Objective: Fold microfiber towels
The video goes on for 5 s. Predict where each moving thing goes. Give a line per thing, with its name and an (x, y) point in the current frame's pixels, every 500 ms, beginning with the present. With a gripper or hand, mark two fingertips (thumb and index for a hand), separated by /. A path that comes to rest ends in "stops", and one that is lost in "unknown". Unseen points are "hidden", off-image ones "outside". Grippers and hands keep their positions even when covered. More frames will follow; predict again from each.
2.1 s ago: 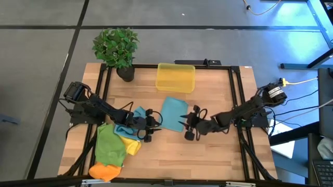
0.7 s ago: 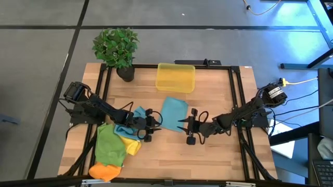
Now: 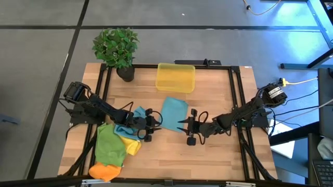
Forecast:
robot's right gripper: (177, 128)/(178, 123) (177, 128)/(178, 123) (177, 128)/(178, 123) (177, 128)/(178, 123) (177, 128)/(178, 123) (177, 129)/(178, 124) (178, 133)/(178, 128) (179, 137)/(178, 132) (178, 136)/(178, 126) stops

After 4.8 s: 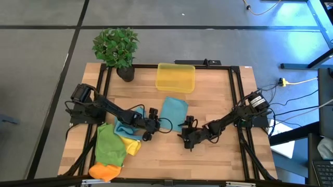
light blue microfiber towel: (173, 114) (173, 114) (171, 118) (169, 128) (171, 130) (173, 128) (173, 128) (172, 132) (169, 137) (168, 134) (165, 133)
robot's left gripper: (161, 121)/(160, 127) (161, 123)/(159, 128) (159, 129)/(159, 129) (158, 148)/(158, 148) (158, 145)/(158, 145) (159, 151)/(159, 151) (161, 140)/(161, 140) (162, 143)/(162, 143) (160, 146)/(160, 146) (160, 138)/(160, 138) (155, 140)/(155, 140)
robot's right gripper: (178, 134)/(179, 125) (179, 133)/(179, 126) (179, 133)/(179, 132) (179, 149)/(179, 149) (178, 143)/(178, 143) (179, 144)/(179, 144) (180, 133)/(180, 133) (182, 136)/(182, 135) (181, 140)/(181, 140) (179, 129)/(179, 129) (177, 138)/(177, 138)

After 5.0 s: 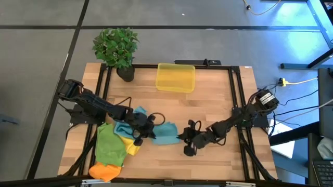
light blue microfiber towel: (165, 133) (164, 127) stops
robot's left gripper: (155, 140)/(155, 140) (154, 125)/(154, 125) (154, 122)/(153, 123) (157, 118)/(157, 121) (158, 128)/(158, 131) (158, 141)/(157, 144) (159, 138)/(158, 141) (163, 135)/(162, 139) stops
robot's right gripper: (177, 138)/(177, 138) (174, 123)/(174, 122) (173, 121)/(174, 120) (173, 122)/(174, 120) (172, 123)/(173, 121) (170, 123)/(171, 121) (170, 125)/(172, 118) (171, 139)/(170, 131) (171, 142)/(170, 132) (167, 141)/(166, 131) (166, 138)/(165, 128)

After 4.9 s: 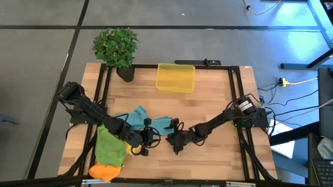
robot's left gripper: (161, 136)/(161, 140) (161, 136)/(161, 140) (161, 136)/(161, 139) (159, 139)/(159, 143) (156, 131)/(154, 138) (158, 130)/(156, 137) (157, 133)/(154, 140) (156, 130)/(153, 137) (156, 129)/(154, 136) (156, 134)/(155, 135) (156, 135)/(156, 136)
robot's right gripper: (166, 138)/(165, 128) (165, 133)/(165, 124) (166, 130)/(165, 126) (165, 128)/(166, 128) (166, 129)/(166, 129) (166, 132)/(166, 131) (165, 134)/(165, 133) (165, 134)/(165, 133) (165, 134)/(165, 134) (166, 136)/(166, 134) (170, 138)/(170, 130)

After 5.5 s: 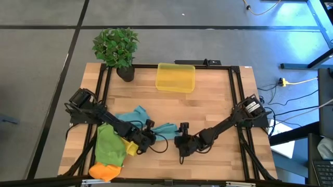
light blue microfiber towel: (165, 132) (165, 132) (166, 129) (168, 112) (171, 86) (174, 70) (176, 70) (177, 71) stops
hand on the left: outside outside outside outside outside (138, 184)/(139, 178) (143, 182)/(143, 176) (147, 185)/(144, 180) outside (151, 186)/(149, 185) (153, 186)/(151, 181)
robot's left gripper: (156, 136)/(156, 136) (156, 136)/(156, 136) (158, 135)/(158, 135) (161, 111)/(161, 111) (163, 79)/(163, 79) (166, 70)/(166, 70) (167, 69)/(168, 70) (168, 72)/(169, 75) (171, 76)/(172, 80) (173, 71)/(176, 79) (173, 72)/(176, 79)
robot's right gripper: (175, 141)/(175, 131) (176, 137)/(175, 129) (175, 133)/(175, 133) (179, 111)/(179, 111) (182, 80)/(183, 79) (185, 67)/(185, 67) (185, 68)/(185, 67) (187, 65)/(187, 65) (186, 66)/(186, 65) stops

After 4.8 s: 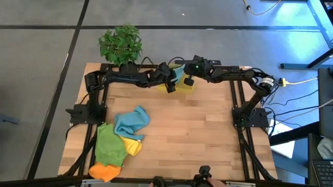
light blue microfiber towel: (178, 73) (178, 73) (178, 68) (179, 69) (180, 73) (178, 81) (178, 84) (176, 87) (175, 89) (176, 86) (176, 84)
hand on the left: (153, 186)/(151, 183) (153, 185)/(150, 179) (153, 185)/(150, 178) (154, 185)/(152, 177) (155, 185)/(154, 178) (154, 186)/(152, 181) outside outside outside outside (145, 184)/(146, 178)
robot's left gripper: (175, 72)/(177, 80) (170, 71)/(173, 78) (171, 69)/(171, 70) (170, 69)/(170, 69) (172, 74)/(172, 74) (171, 80)/(171, 82) (170, 83)/(169, 85) (169, 86)/(169, 86) (167, 84)/(167, 84) (166, 83)/(166, 83) (166, 78)/(166, 78)
robot's right gripper: (185, 67)/(185, 67) (185, 68)/(185, 68) (185, 66)/(185, 66) (186, 67)/(186, 67) (187, 74)/(188, 74) (187, 78)/(187, 77) (185, 81)/(185, 80) (184, 87)/(184, 87) (185, 85)/(185, 84) (184, 85)/(184, 85) (186, 81)/(186, 81)

